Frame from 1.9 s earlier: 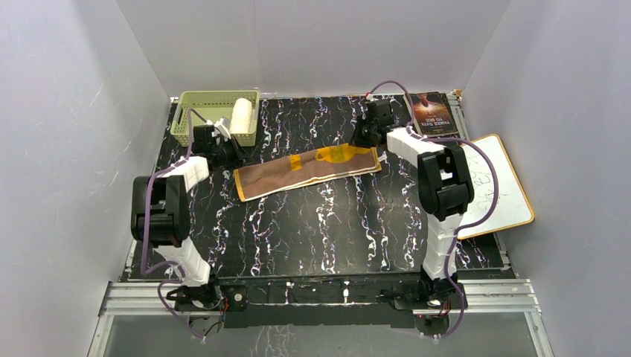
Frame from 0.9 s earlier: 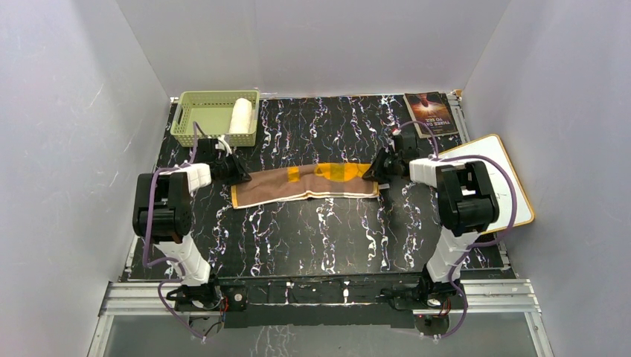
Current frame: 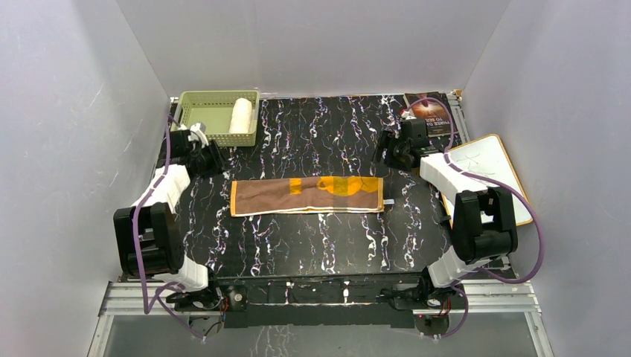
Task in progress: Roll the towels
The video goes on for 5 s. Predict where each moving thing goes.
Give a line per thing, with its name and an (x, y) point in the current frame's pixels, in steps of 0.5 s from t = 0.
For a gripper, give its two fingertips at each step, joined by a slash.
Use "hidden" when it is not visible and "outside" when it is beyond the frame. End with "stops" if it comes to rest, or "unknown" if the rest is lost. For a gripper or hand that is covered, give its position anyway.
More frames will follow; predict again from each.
brown and yellow towel: (308, 195) (308, 195) (309, 195) (311, 194) (313, 193) (317, 191) (317, 191) (318, 191) (355, 183) (339, 187) (326, 190)
robot's left gripper: (223, 170)/(231, 167) (229, 188)/(235, 184) (230, 187)/(236, 184) (235, 179)/(236, 178) (232, 181)/(237, 179) (234, 197)/(242, 190) (239, 200)/(247, 194) stops
robot's right gripper: (372, 160)/(391, 165) (379, 179)/(393, 182) (376, 184)/(386, 186) (381, 184)/(383, 185) (386, 175)/(390, 176) (380, 164)/(391, 167) (381, 181)/(393, 185) (389, 190)/(391, 190) (416, 159)/(418, 160) (329, 171)/(331, 170) (306, 185)/(308, 184)

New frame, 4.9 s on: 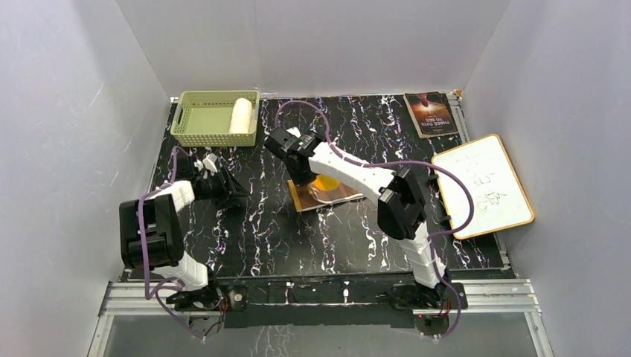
brown and yellow towel: (326, 190) (326, 190) (325, 189) (325, 189) (325, 189) (326, 189) (326, 188) (324, 183) (324, 174) stops
robot's left gripper: (241, 201)/(249, 193) (243, 201)/(251, 193) (265, 192)/(271, 188) (302, 166)/(303, 165) (317, 172)/(318, 172) (321, 191)/(321, 191) (307, 191)/(308, 191) (312, 173)/(312, 173) (317, 162)/(318, 162) stops
robot's right gripper: (306, 183)/(308, 182) (292, 197)/(309, 189) (334, 144)/(347, 144) (353, 162)/(360, 163) (353, 163)/(357, 164) (351, 177)/(352, 178) (353, 184)/(355, 184) (350, 217)/(351, 217) (333, 204)/(347, 208) (339, 182)/(341, 183) (338, 187)/(340, 187)

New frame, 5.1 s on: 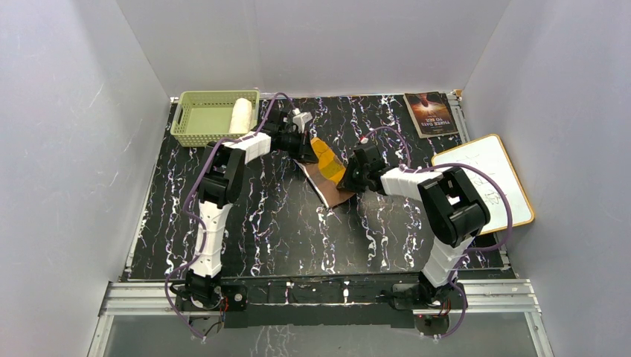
brown and yellow towel: (324, 173) (319, 172) (315, 172) (314, 167) (314, 166) (314, 164) (312, 167) (308, 189) (307, 209) stops
robot's left gripper: (317, 162)/(318, 162) (316, 158)/(317, 159) (320, 153)/(321, 153) (312, 138)/(321, 142) (256, 132)/(277, 132) (254, 165)/(274, 162) (254, 175)/(273, 172) (253, 187)/(271, 186) (259, 196)/(274, 194) (265, 203)/(276, 201) (269, 199)/(280, 196)
robot's right gripper: (338, 186)/(339, 187) (332, 189)/(333, 190) (305, 203)/(306, 204) (302, 195)/(324, 191) (332, 213)/(338, 186) (319, 200)/(318, 179) (310, 193)/(310, 190) (302, 219)/(303, 217) (297, 229)/(298, 228) (299, 232)/(300, 232) (302, 226)/(303, 225)

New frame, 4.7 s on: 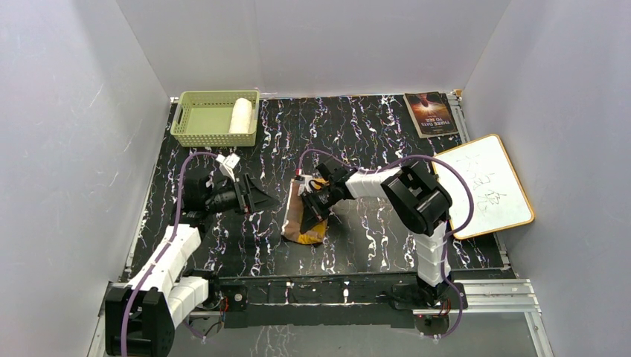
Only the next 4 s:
brown and yellow towel: (307, 210) (305, 213) (305, 216) (309, 201) (314, 187) stops
robot's left gripper: (269, 203)/(279, 201) (269, 189)/(281, 184) (270, 182)/(282, 177) (270, 183)/(282, 177) (299, 187)/(300, 187) (314, 199)/(315, 199) (309, 207)/(310, 207) (299, 202)/(300, 202) (302, 214)/(302, 214)
robot's right gripper: (301, 231)/(301, 231) (301, 226)/(304, 223) (310, 207)/(311, 207) (315, 179)/(317, 179) (314, 176)/(315, 176) (312, 198)/(313, 197) (317, 203)/(318, 203) (325, 197)/(326, 197) (319, 220)/(320, 220)

